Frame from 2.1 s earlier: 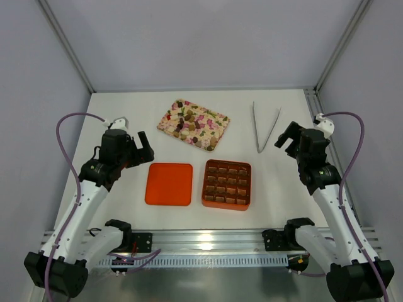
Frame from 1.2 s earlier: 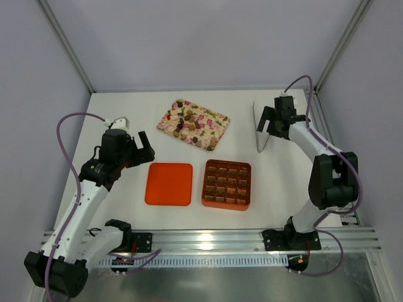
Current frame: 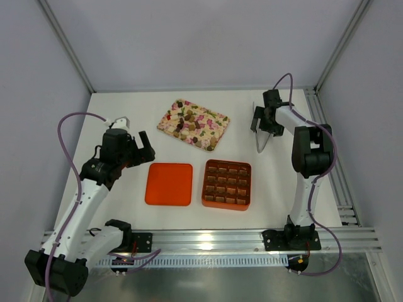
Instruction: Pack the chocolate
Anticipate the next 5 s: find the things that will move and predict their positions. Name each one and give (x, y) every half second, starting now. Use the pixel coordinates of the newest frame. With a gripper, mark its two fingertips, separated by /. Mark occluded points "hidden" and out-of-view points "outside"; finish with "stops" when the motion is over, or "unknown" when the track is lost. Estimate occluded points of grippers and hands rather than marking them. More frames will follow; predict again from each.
metal tongs: (263, 127) (263, 127) (263, 126) (264, 113) (236, 119) (213, 123) (207, 126) (207, 127) (207, 128) (212, 130) (226, 155)
dark chocolate piece: (197, 125) (197, 125) (197, 125) (197, 125) (197, 125) (197, 125) (197, 125) (197, 125) (198, 123) (202, 121) (210, 143)
robot's right gripper: (255, 132)/(273, 136) (255, 133)/(271, 137) (259, 132)/(268, 134) (261, 116)/(270, 118) (233, 124)/(239, 124) (206, 128)/(212, 127) (205, 131)/(212, 130) (204, 134)/(211, 132) (205, 136)/(210, 134) (210, 130)/(215, 129) (226, 164)/(231, 162)

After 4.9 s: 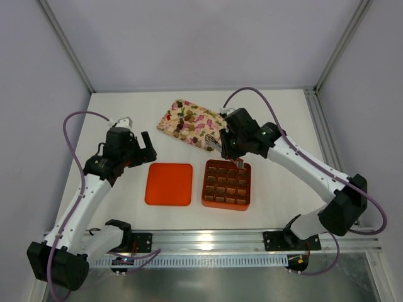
metal tongs: (225, 152) (230, 173) (229, 173) (220, 159) (205, 135) (201, 126) (200, 129) (202, 129) (212, 134) (231, 150) (238, 170)
dark chocolate piece: (209, 139) (213, 160) (213, 164) (212, 169) stops
light brown chocolate piece: (191, 127) (191, 127) (191, 127) (191, 127) (191, 127) (191, 127) (192, 126) (193, 124) (201, 125) (215, 137) (222, 155)
robot's right gripper: (223, 155)/(228, 154) (230, 177)/(234, 176) (228, 179)/(234, 177) (222, 166)/(230, 163) (200, 135)/(208, 132) (199, 132)/(209, 130) (198, 136)/(206, 134) (200, 136)/(205, 134) (207, 132)/(212, 130) (231, 155)/(237, 153) (238, 176)/(243, 174)

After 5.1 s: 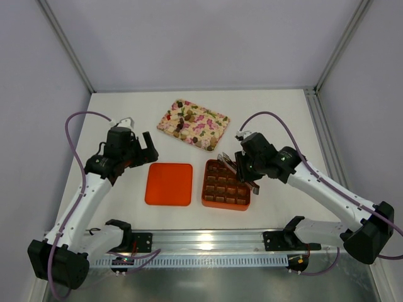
metal tongs: (239, 173) (239, 174) (239, 176) (234, 170) (206, 139) (202, 136) (204, 137) (205, 138) (209, 137) (215, 133) (220, 134)
light brown chocolate piece: (223, 158) (222, 161) (223, 166) (222, 170) stops
robot's right gripper: (238, 178)/(243, 176) (237, 179)/(243, 178) (238, 180)/(245, 178) (236, 176)/(244, 174) (203, 145)/(210, 142) (202, 144)/(209, 141) (203, 147)/(210, 144) (204, 147)/(210, 145) (209, 144)/(214, 142) (214, 137)/(219, 135) (218, 139)/(226, 137)

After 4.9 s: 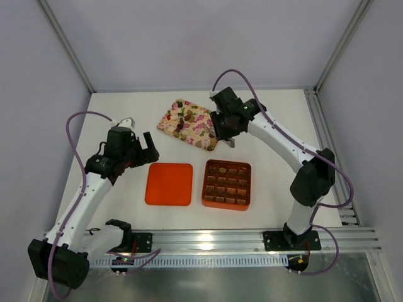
metal tongs: (220, 133) (220, 135) (220, 137) (220, 137) (220, 136) (219, 134) (221, 132) (232, 140) (249, 167) (254, 179) (245, 170)
dark chocolate piece: hidden hidden hidden hidden hidden hidden (212, 125) (217, 128) (231, 153) (234, 168) (234, 171)
robot's right gripper: (218, 138)/(226, 136) (218, 143)/(226, 140) (219, 144)/(226, 142) (219, 144)/(226, 141) (219, 144)/(225, 142) (219, 142)/(224, 140) (219, 137)/(225, 135) (231, 143)/(237, 141) (250, 172)/(256, 171) (251, 184)/(257, 182) (250, 183)/(258, 181)

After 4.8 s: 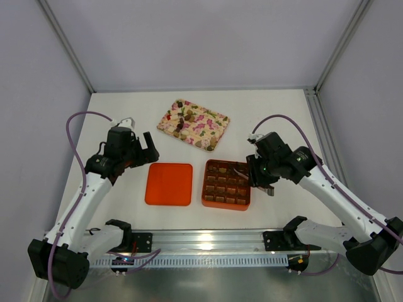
metal tongs: (253, 179) (234, 158) (217, 142) (213, 142) (212, 143) (212, 144) (211, 146) (210, 146) (211, 147) (211, 145) (211, 143)
light brown chocolate piece: (213, 140) (213, 140) hidden hidden hidden hidden hidden hidden hidden (204, 139) (204, 137)
robot's right gripper: (250, 184)/(258, 182) (241, 163)/(249, 161) (214, 146)/(222, 144) (212, 148)/(219, 146) (210, 149)/(218, 147) (210, 149)/(216, 147) (209, 151)/(215, 149) (209, 152)/(216, 149) (210, 151)/(217, 149) (209, 148)/(216, 146) (209, 147)/(215, 145)

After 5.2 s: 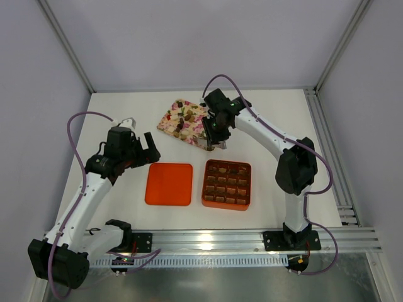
metal tongs: (211, 142) (212, 141) (215, 139) (223, 140) (244, 157) (255, 170) (260, 180) (247, 159) (231, 143) (227, 141) (226, 142)
light brown chocolate piece: (203, 137) (204, 135) (206, 133) (210, 132) (229, 145) (239, 157) (244, 168) (244, 172) stops
robot's right gripper: (209, 146)/(215, 144) (210, 145)/(216, 144) (213, 143)/(219, 141) (221, 144)/(227, 142) (244, 160)/(251, 158) (258, 184)/(265, 183) (257, 186)/(266, 185) (247, 165)/(256, 164) (227, 143)/(235, 141) (224, 145)/(231, 144) (225, 146)/(232, 144)

